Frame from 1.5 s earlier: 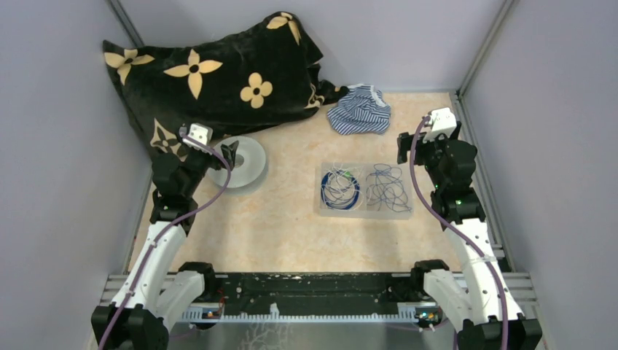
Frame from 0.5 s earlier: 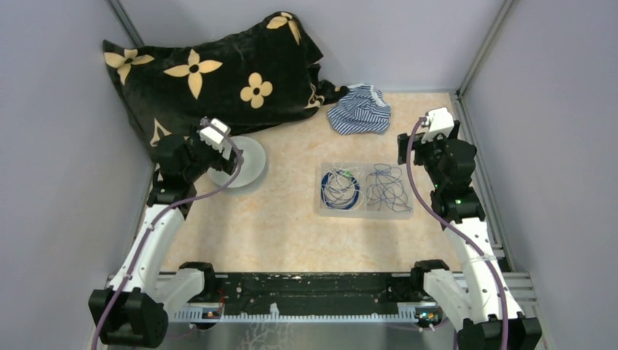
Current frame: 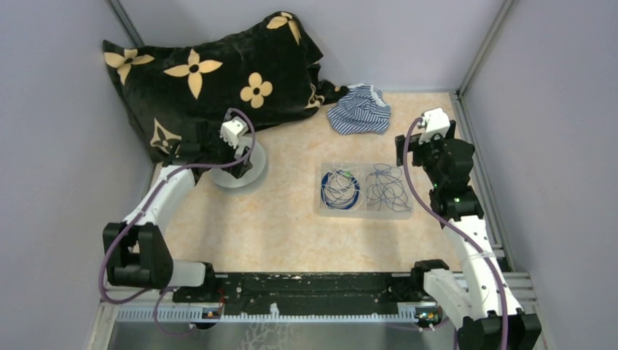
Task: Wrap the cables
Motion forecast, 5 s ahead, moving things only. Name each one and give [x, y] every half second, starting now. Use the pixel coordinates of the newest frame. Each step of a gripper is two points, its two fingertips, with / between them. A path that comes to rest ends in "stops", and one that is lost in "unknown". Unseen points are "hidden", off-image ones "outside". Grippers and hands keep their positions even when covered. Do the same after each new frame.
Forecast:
grey plastic spool: [238, 162] [238, 162] [238, 162] [239, 167] [245, 175] [258, 184] [267, 190] [274, 194] [277, 196] stops
robot's left gripper: [232, 150]/[251, 165] [242, 160]/[259, 173] [244, 166]/[261, 179] [246, 172]/[261, 183] [252, 179]/[266, 191] [265, 189]/[276, 204] [273, 195]/[282, 213] [278, 199]/[285, 218] [284, 203]/[289, 223] [285, 205]/[290, 226] [284, 203]/[289, 228]
robot's right gripper: [398, 141]/[430, 131] [397, 142]/[429, 132] [397, 143]/[429, 133] [397, 143]/[428, 133] [396, 143]/[428, 133] [396, 143]/[428, 133] [396, 143]/[427, 133] [395, 144]/[426, 134] [395, 144]/[426, 134] [388, 150]/[416, 138] [359, 176]/[376, 159]

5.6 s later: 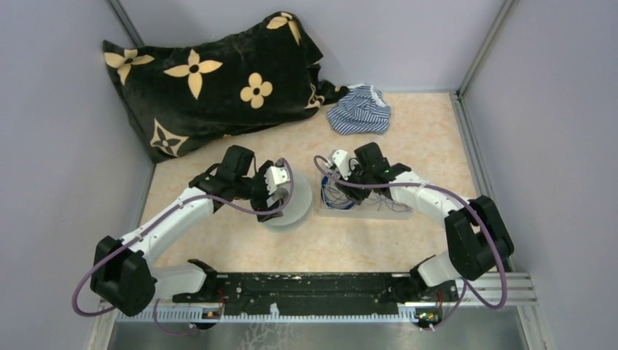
thin white cable: [339, 187] [346, 159] [352, 132] [346, 133] [336, 151] [327, 169] [328, 170] [329, 163] [325, 157] [322, 151] [318, 145]
robot's left gripper: [276, 189]/[283, 214] [270, 179]/[279, 203] [272, 147]/[283, 171] [286, 129]/[293, 154] [290, 126]/[294, 152] [314, 138]/[315, 158] [319, 151]/[320, 156] [317, 153]/[317, 153] [310, 123]/[310, 123] stops
robot's right gripper: [348, 197]/[355, 186] [351, 173]/[351, 173] [360, 103]/[360, 102] [347, 95]/[347, 95] [334, 120]/[334, 119] [331, 133]/[331, 132] [335, 132]/[335, 132] [350, 125]/[350, 124] [349, 133]/[365, 115] [338, 119]/[358, 96] [329, 130]/[343, 109]

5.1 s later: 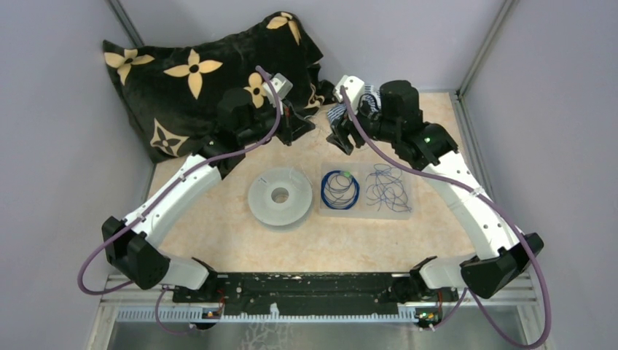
thin white cable: [317, 143] [317, 157] [324, 161] [325, 152] [323, 169] [324, 178] [324, 185] [322, 184] [319, 181] [316, 173] [314, 151]
robot's left gripper: [315, 125]/[315, 125] [319, 131]/[319, 131] [316, 138]/[320, 145] [307, 136]/[313, 154] [312, 143]/[315, 161] [304, 157]/[301, 181] [314, 151]/[312, 169] [320, 153]/[320, 167] [323, 151]/[323, 158] [316, 143]/[316, 143] [298, 127]/[298, 127]
robot's right gripper: [327, 137]/[339, 119] [329, 140]/[332, 135] [331, 137]/[331, 137] [339, 134]/[339, 133] [332, 143]/[333, 143] [333, 162]/[333, 161] [333, 171]/[333, 171] [332, 170]/[332, 170] [331, 171]/[331, 170] [343, 154]/[344, 154] [384, 123]/[384, 123]

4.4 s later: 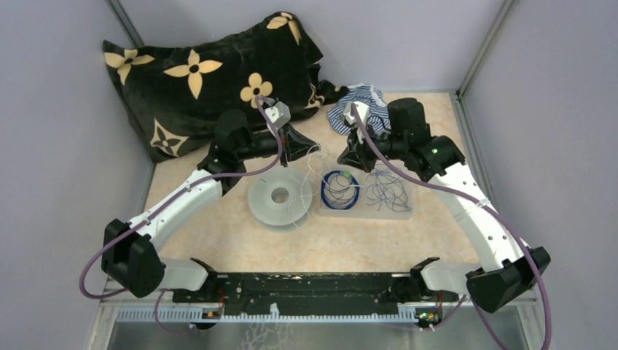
thin white cable: [316, 176] [315, 154] [309, 134] [296, 122] [289, 127] [288, 137] [294, 142] [302, 147] [304, 159] [306, 162] [309, 163]
robot's left gripper: [319, 146]/[319, 146] [300, 128]/[300, 128] [288, 125]/[288, 125] [271, 114]/[271, 114] [258, 109]/[258, 109] [265, 111]/[265, 111] [291, 104]/[291, 104] [302, 114]/[302, 114] [306, 120]/[306, 120] stops
robot's right gripper: [338, 160]/[338, 159] [379, 127]/[379, 126] [410, 110]/[411, 110] [447, 100]/[448, 100] [459, 95]/[460, 94] [448, 101]/[448, 101] [395, 119]/[420, 111] [330, 136]/[343, 115] [314, 158]/[321, 140] [311, 155]/[315, 146] [320, 143]/[320, 143]

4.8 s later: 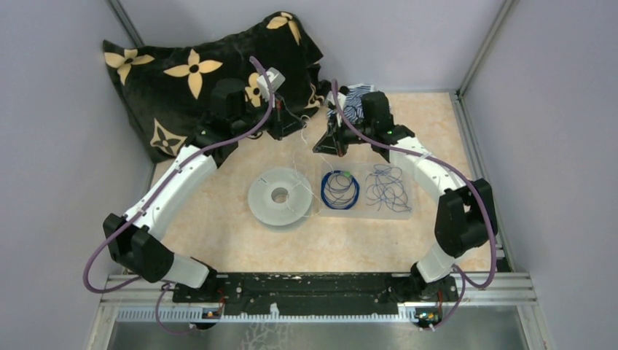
thin white cable: [307, 162] [314, 165] [321, 168] [326, 171] [323, 175] [322, 182] [322, 184] [322, 182] [322, 167] [312, 135] [297, 114]
robot's left gripper: [306, 124]/[306, 124] [304, 128]/[304, 128] [304, 125]/[308, 133] [295, 130]/[302, 150] [300, 146]/[302, 164] [314, 154]/[315, 165] [317, 160]/[317, 170] [322, 170]/[322, 172] [311, 161]/[311, 161] [283, 131]/[283, 131] [260, 114]/[260, 114]
robot's right gripper: [313, 149]/[313, 149] [341, 112]/[342, 112] [348, 116]/[348, 115] [348, 117]/[348, 117] [344, 126]/[345, 126] [343, 137]/[343, 137] [343, 138]/[343, 138] [343, 138]/[343, 137] [381, 122]/[381, 121] [426, 115]/[426, 115] [440, 113]/[440, 112]

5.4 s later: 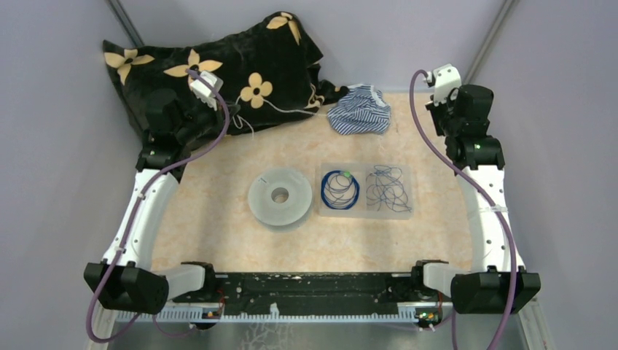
thin white cable: [284, 115] [282, 123] [310, 147] [316, 154] [322, 162] [326, 168] stops
robot's left gripper: [239, 105]/[239, 105] [243, 112]/[243, 112] [273, 142]/[276, 146] [297, 141]/[300, 154] [314, 145]/[316, 157] [305, 135]/[314, 146] [309, 145]/[316, 151] [305, 151]/[312, 156] [302, 150]/[310, 157] [308, 154]/[316, 160] [315, 155]/[315, 155]
robot's right gripper: [443, 113]/[443, 113] [427, 116]/[427, 115] [384, 119]/[384, 118] [350, 139]/[351, 138] [343, 146]/[343, 146] [347, 144]/[348, 144] [347, 142]/[348, 142] [348, 141]/[348, 141] [348, 139]/[348, 139] stops

